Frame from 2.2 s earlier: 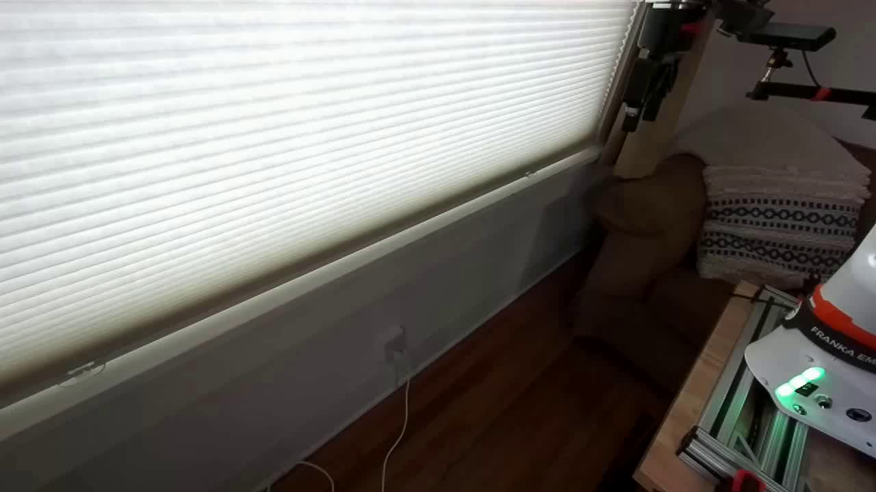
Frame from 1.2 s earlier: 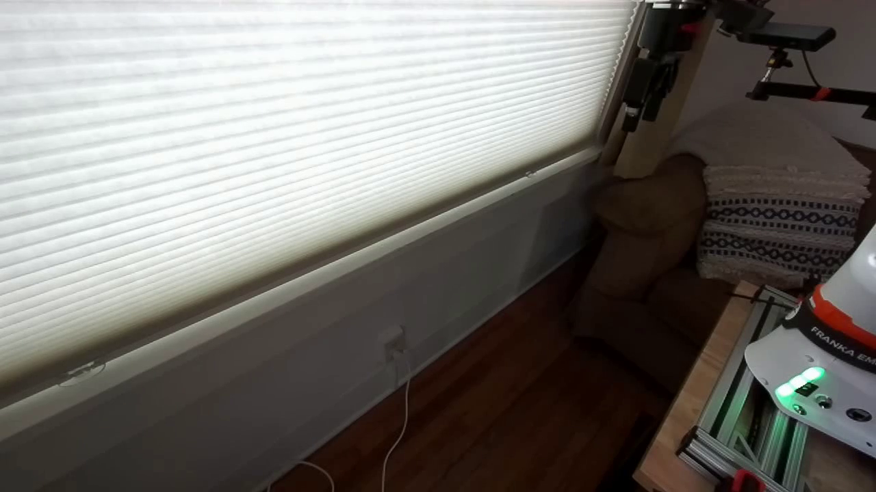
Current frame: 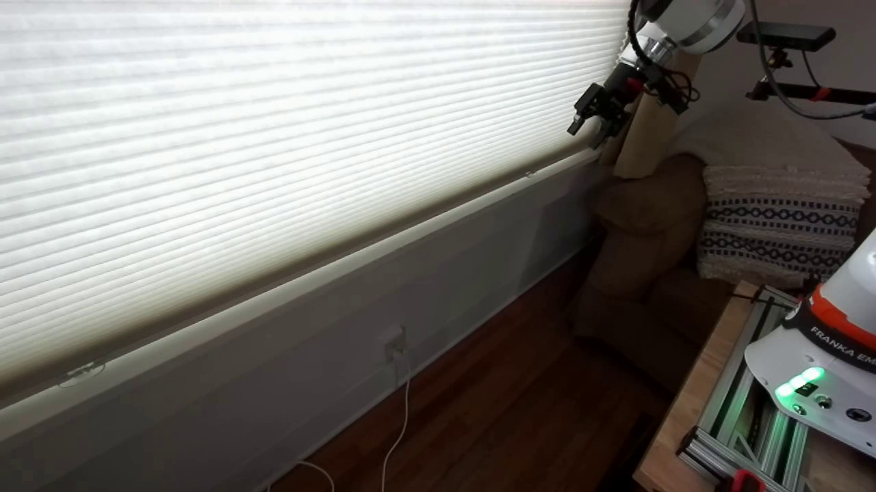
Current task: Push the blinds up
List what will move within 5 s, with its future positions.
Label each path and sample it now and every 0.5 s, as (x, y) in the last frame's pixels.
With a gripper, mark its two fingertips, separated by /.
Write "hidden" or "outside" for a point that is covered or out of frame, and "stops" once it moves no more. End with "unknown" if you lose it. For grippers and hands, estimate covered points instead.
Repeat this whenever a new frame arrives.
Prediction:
gripper: (590, 147)/(571, 134) (587, 166)/(567, 154) (584, 165)/(564, 154) (570, 179)/(554, 160) (556, 181)/(544, 159) (544, 180)/(535, 158) (533, 176)/(529, 165) (534, 180)/(528, 164) (528, 177)/(525, 166) (526, 173)/(526, 171) (528, 164)/(528, 163)

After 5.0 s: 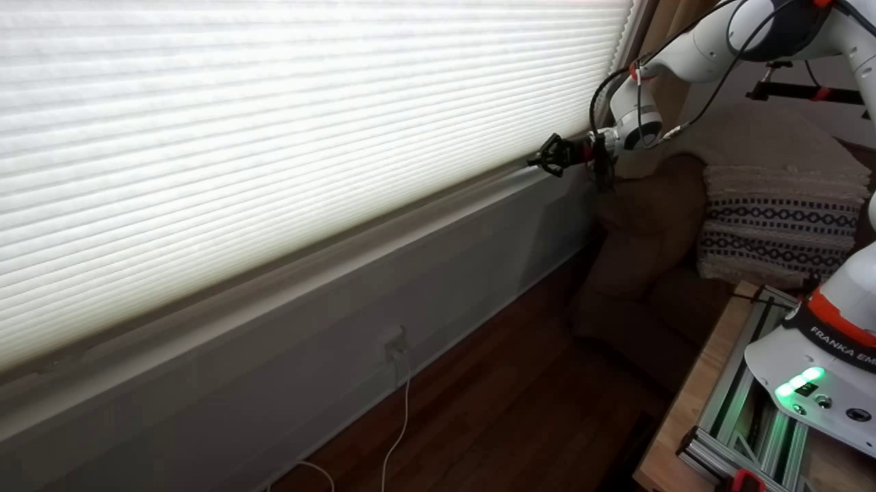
white pleated window blind: (259, 139) (259, 137) (257, 132) (254, 125) (252, 118) (247, 106) (241, 96) (238, 90) (242, 89) (248, 93) (255, 97)
gripper: (528, 164)/(528, 163) (531, 158)/(531, 156) (532, 149)/(532, 147) (537, 131)/(538, 129) (544, 108)/(544, 106) (549, 84)/(549, 82) (555, 60)/(555, 58) (562, 40)/(563, 37) (555, 56)/(556, 54) (546, 79)/(546, 77) (541, 96)/(541, 94)

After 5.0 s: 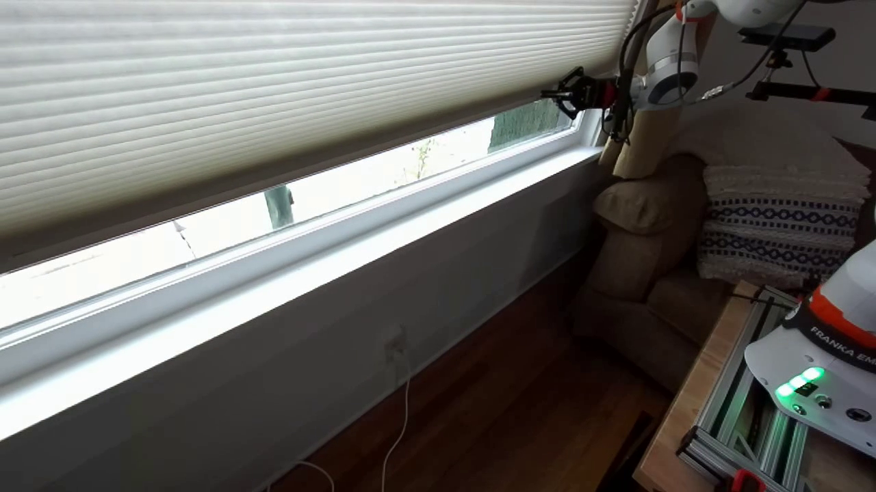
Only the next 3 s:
gripper: (541, 96)/(541, 94) (539, 111)/(540, 94) (548, 122)/(547, 87) (567, 141)/(558, 113) (576, 151)/(562, 134) (585, 141)/(573, 134) (605, 117)/(599, 112)

